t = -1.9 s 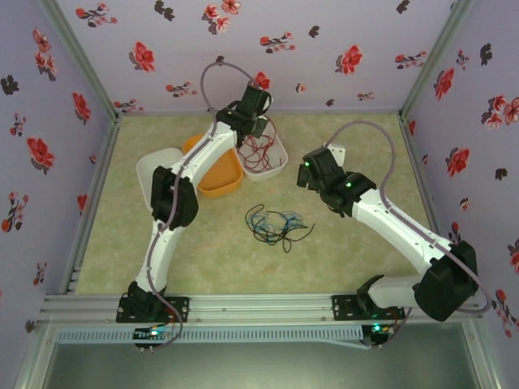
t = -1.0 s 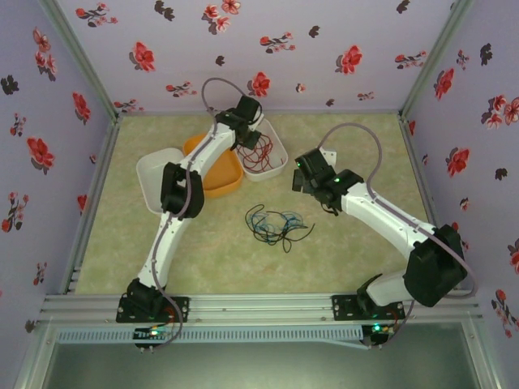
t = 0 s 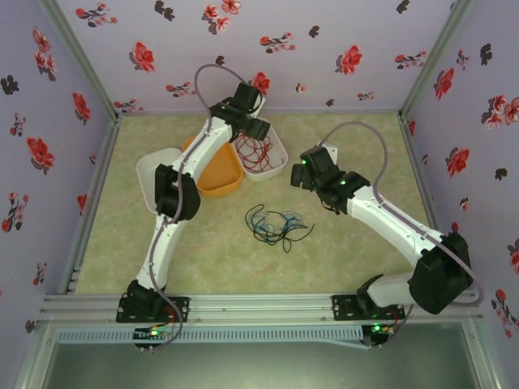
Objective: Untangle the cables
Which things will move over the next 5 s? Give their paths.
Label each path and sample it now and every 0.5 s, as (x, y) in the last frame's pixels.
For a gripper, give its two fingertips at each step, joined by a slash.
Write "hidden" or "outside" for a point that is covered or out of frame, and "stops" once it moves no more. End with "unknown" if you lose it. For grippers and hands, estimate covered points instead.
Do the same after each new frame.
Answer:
blue cable: (285, 221) (285, 221) (285, 221) (285, 221) (285, 221) (285, 221) (285, 221) (285, 221) (285, 221) (285, 221) (285, 192)
robot's left gripper: (240, 121)/(261, 130) (219, 114)/(247, 122) (192, 143)/(222, 144) (200, 155)/(229, 154) (211, 160)/(236, 158) (230, 175)/(250, 177) (246, 199)/(262, 205) (247, 207)/(261, 211) (248, 207)/(261, 210) (248, 207)/(259, 210) (249, 208)/(256, 210)
robot's right gripper: (301, 172)/(330, 177) (282, 149)/(298, 149) (266, 145)/(273, 144) (266, 149)/(267, 149) (265, 154)/(268, 154) (277, 151)/(290, 151) (300, 194)/(316, 196) (290, 214)/(302, 215) (285, 218)/(294, 219) (288, 218)/(288, 218) (290, 179)/(290, 179)

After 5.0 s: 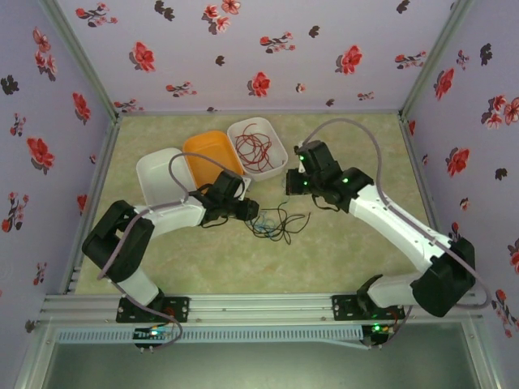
blue cable: (285, 192) (279, 179) (273, 170) (269, 163) (258, 163) (235, 180) (215, 184) (211, 155) (212, 155) (217, 161) (221, 167)
robot's left gripper: (249, 208)/(256, 210) (247, 204)/(258, 206) (248, 180)/(264, 186) (263, 182)/(275, 188) (263, 180)/(263, 180) (227, 173)/(227, 173) (186, 152)/(186, 152) (177, 118)/(177, 118) (194, 117)/(194, 117) (199, 135)/(199, 135) (200, 149)/(206, 149)
robot's right gripper: (290, 180)/(290, 180) (285, 159)/(286, 159) (276, 160)/(276, 160) (272, 155)/(273, 155) (282, 151)/(283, 150) (312, 148)/(314, 148) (334, 158)/(338, 158) (321, 157)/(344, 159) (315, 157)/(347, 159) (322, 156)/(354, 161) (325, 153)/(356, 160)

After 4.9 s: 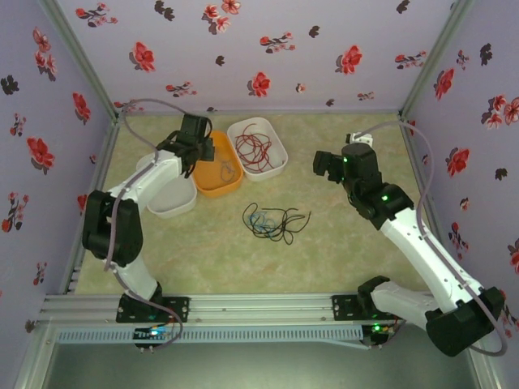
blue cable: (262, 221) (262, 221) (262, 221) (262, 221) (262, 221) (262, 221) (262, 221) (263, 223) (264, 223) (266, 198) (275, 174)
black cable: (273, 224) (273, 224) (273, 224) (273, 224) (273, 224) (273, 224) (273, 224) (273, 224) (273, 224) (271, 213) (274, 206)
black cable: (280, 224) (280, 224) (280, 224) (280, 224) (280, 224) (280, 224) (280, 224) (280, 224) (280, 224) (278, 208) (280, 198)
robot's left gripper: (200, 146)/(203, 146) (200, 150)/(214, 150) (211, 153)/(240, 156) (227, 180)/(253, 184) (236, 197)/(253, 199) (239, 209)/(252, 211) (238, 216)/(249, 217) stops
robot's right gripper: (324, 155)/(356, 161) (327, 152)/(358, 159) (326, 153)/(357, 160) (323, 156)/(353, 163) (320, 158)/(350, 165) (299, 177)/(316, 181) (263, 202)/(274, 203) (257, 216)/(266, 217) (264, 215)/(264, 215) (269, 184)/(270, 184) (278, 157)/(279, 157)

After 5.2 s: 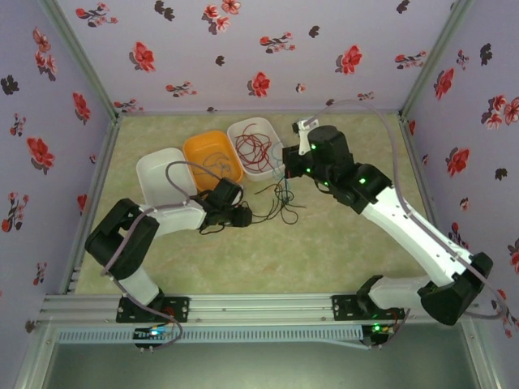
blue cable: (281, 165) (296, 150) (293, 164) (290, 163) (291, 163) (300, 160) (315, 155) (332, 147) (352, 139) (345, 136) (325, 139)
black cable: (277, 206) (285, 194) (281, 203) (281, 201) (282, 202) (282, 203) (276, 206) (274, 207) (274, 207) (274, 209) (278, 207)
black cable: (282, 197) (293, 186) (289, 197) (288, 195) (290, 195) (289, 196) (281, 199) (278, 200) (279, 200) (280, 202) (283, 202)
robot's left gripper: (239, 217)/(249, 218) (235, 210)/(254, 212) (246, 179)/(264, 186) (277, 187)/(293, 201) (290, 184)/(301, 194) (277, 197)/(277, 197) (260, 210)/(260, 210) (254, 221)/(254, 221) (254, 221)/(254, 221) (251, 220)/(255, 222) (251, 185)/(270, 196)
robot's right gripper: (285, 150)/(286, 150) (304, 134)/(305, 134) (299, 145)/(300, 145) (295, 146)/(295, 146) (295, 145)/(295, 145) (313, 141)/(314, 140) (337, 134)/(338, 134) (359, 119)/(360, 119) (397, 106)/(398, 106) (388, 101)/(389, 101) (346, 104)/(347, 103)

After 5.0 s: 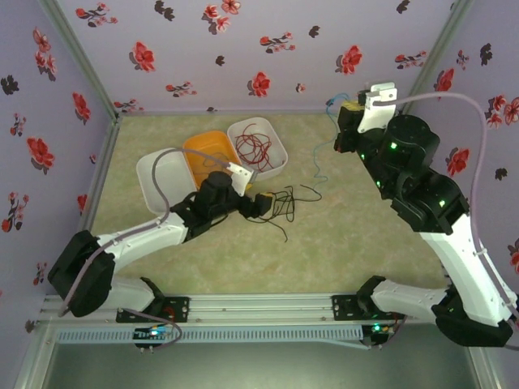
blue cable: (325, 139) (322, 135) (312, 129) (301, 140) (291, 148) (273, 142) (241, 130) (208, 120) (204, 127) (206, 136) (208, 151)
black cable: (278, 207) (277, 208) (275, 207) (277, 213) (278, 218) stops
robot's left gripper: (252, 184)/(271, 196) (301, 158)/(319, 183) (298, 153)/(298, 153) (266, 163)/(266, 163) (248, 193)/(248, 193) (219, 166)/(219, 166) (202, 123)/(202, 123) (196, 106)/(196, 106) (186, 103)/(186, 103) (185, 117)/(185, 117) (191, 139)/(191, 139)
robot's right gripper: (346, 104)/(347, 104) (339, 102)/(340, 101) (345, 105)/(346, 104) (347, 115)/(348, 115) (321, 140)/(322, 140) (331, 145)/(336, 145) (305, 147)/(325, 146) (276, 161)/(302, 153) (287, 151)/(317, 146) (290, 150)/(320, 146) (294, 147)/(325, 145)

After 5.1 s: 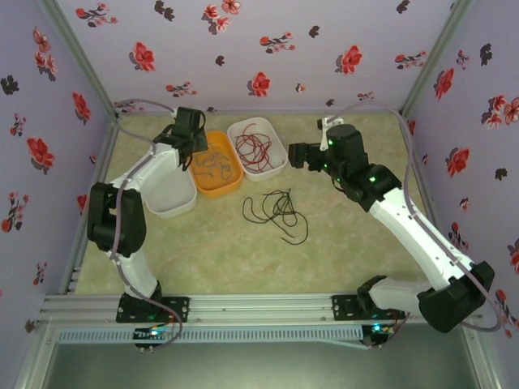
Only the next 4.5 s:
black cable: (281, 207) (281, 207) (281, 207) (281, 207) (281, 207) (281, 207) (281, 207) (280, 206) (275, 201) (238, 177)
robot's left gripper: (193, 140)/(193, 140) (206, 155)/(215, 154) (195, 146)/(224, 143) (204, 156)/(232, 155) (243, 176)/(268, 179) (256, 186)/(274, 186) (260, 191)/(274, 191) (265, 200)/(272, 200) (266, 193)/(266, 193) (232, 163)/(232, 163)
robot's right gripper: (296, 147)/(327, 145) (305, 147)/(337, 148) (308, 153)/(340, 155) (309, 160)/(340, 164) (306, 174)/(333, 180) (297, 185)/(318, 191) (291, 192)/(306, 199) (286, 199)/(300, 205) (290, 203)/(302, 208) (300, 202)/(310, 207)

